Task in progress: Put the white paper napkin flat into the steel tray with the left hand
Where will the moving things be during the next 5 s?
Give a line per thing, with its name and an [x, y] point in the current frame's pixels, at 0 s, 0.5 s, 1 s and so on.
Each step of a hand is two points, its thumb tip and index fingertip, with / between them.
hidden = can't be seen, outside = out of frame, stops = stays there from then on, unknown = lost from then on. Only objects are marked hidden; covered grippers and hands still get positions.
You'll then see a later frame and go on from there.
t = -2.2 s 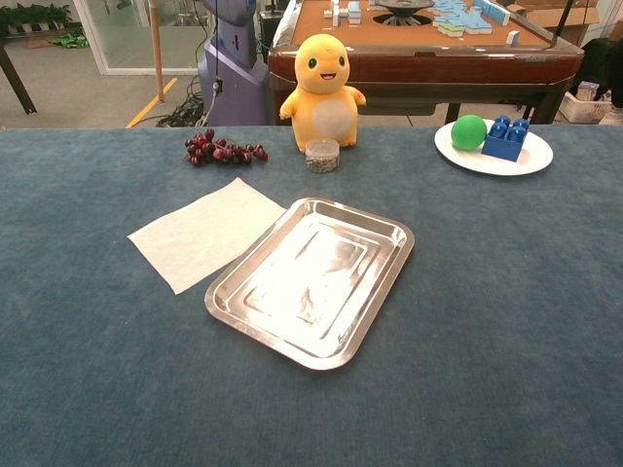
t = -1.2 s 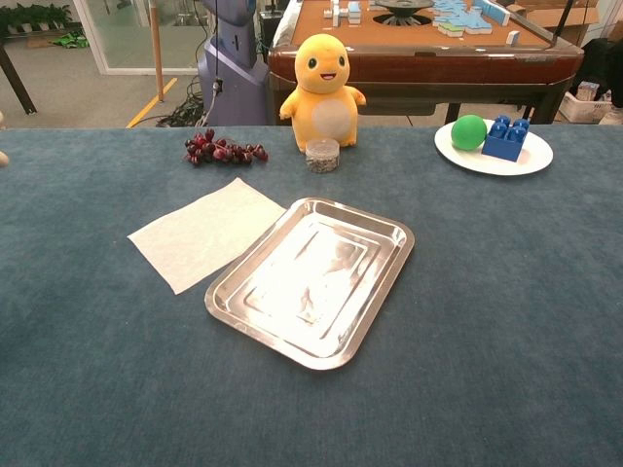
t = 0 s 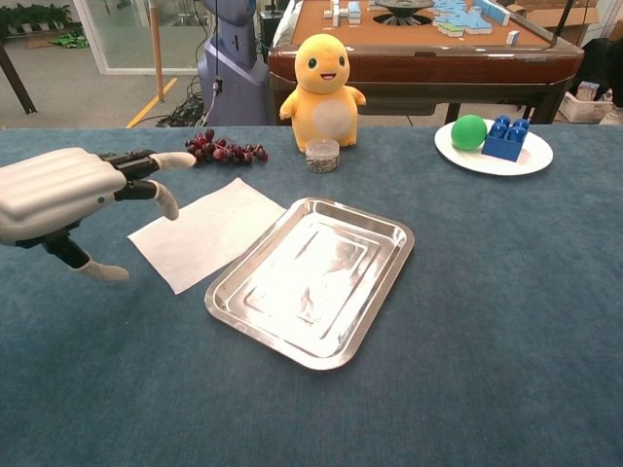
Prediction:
left robot hand: [128, 275]/[174, 218] [146, 274]/[185, 223] [152, 275]/[188, 228] [152, 276]/[187, 230] [149, 279]/[184, 234] [149, 282]/[184, 239] [153, 284]/[187, 246] [157, 284]/[185, 253] [164, 281]/[184, 260] [169, 276]/[181, 265] [171, 271]/[176, 269]

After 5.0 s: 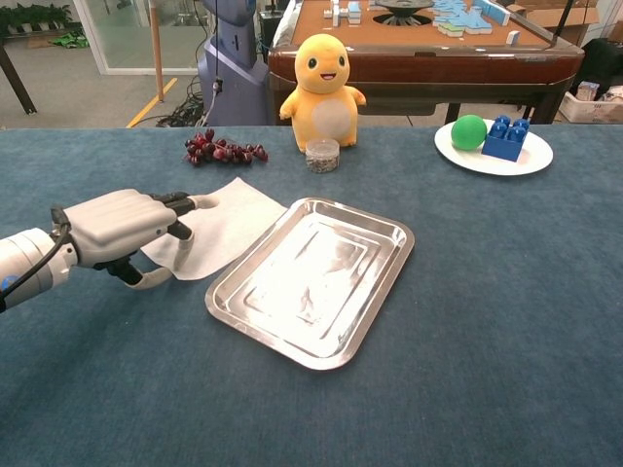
white paper napkin: [209, 230] [207, 232] [205, 227] [202, 216] [196, 203] [187, 195] [182, 192] [193, 200] [210, 217] [232, 236] [265, 254]
left robot hand: [171, 271]/[176, 269] [172, 273]/[174, 270] [171, 262]/[173, 259] [170, 233]/[172, 230] [157, 202]/[159, 198] [143, 181]/[145, 178] [135, 176]/[137, 173] [150, 185]/[153, 181] [166, 213]/[169, 208] [182, 243]/[185, 238] [202, 268]/[206, 265]

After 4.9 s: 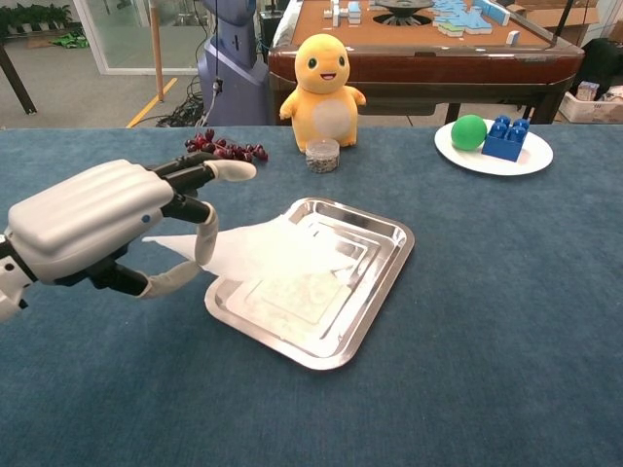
white paper napkin: [260, 250] [279, 269] [284, 276] [294, 279] [302, 285] stops
left robot hand: [199, 265]/[201, 262] [216, 281]/[219, 279] [224, 298]/[228, 296] [239, 311]/[245, 308] [254, 312]/[273, 304] [253, 319]/[274, 302] [224, 319]/[275, 290] [229, 313]/[269, 313] [232, 310]/[261, 319] [242, 312]/[269, 320] [249, 312]/[272, 321]

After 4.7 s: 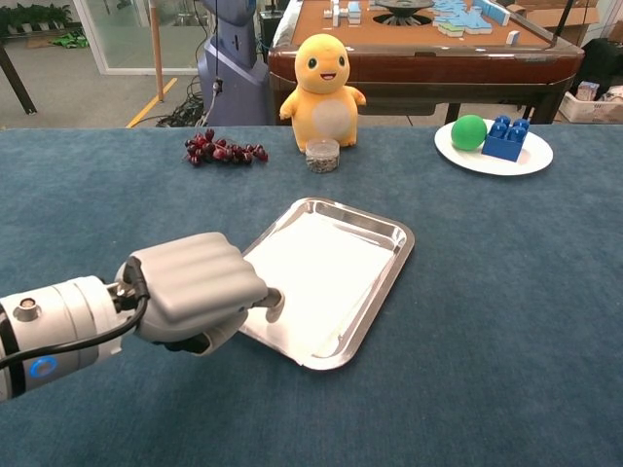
left robot hand: [245, 312]/[271, 321] [251, 312]/[274, 321] [259, 314]/[280, 322] [266, 316]/[286, 323] [272, 317]/[293, 323] [278, 318]/[301, 322] [277, 313]/[300, 316] [242, 280]/[274, 283] [163, 211]/[218, 209] [29, 168]/[86, 144] outside

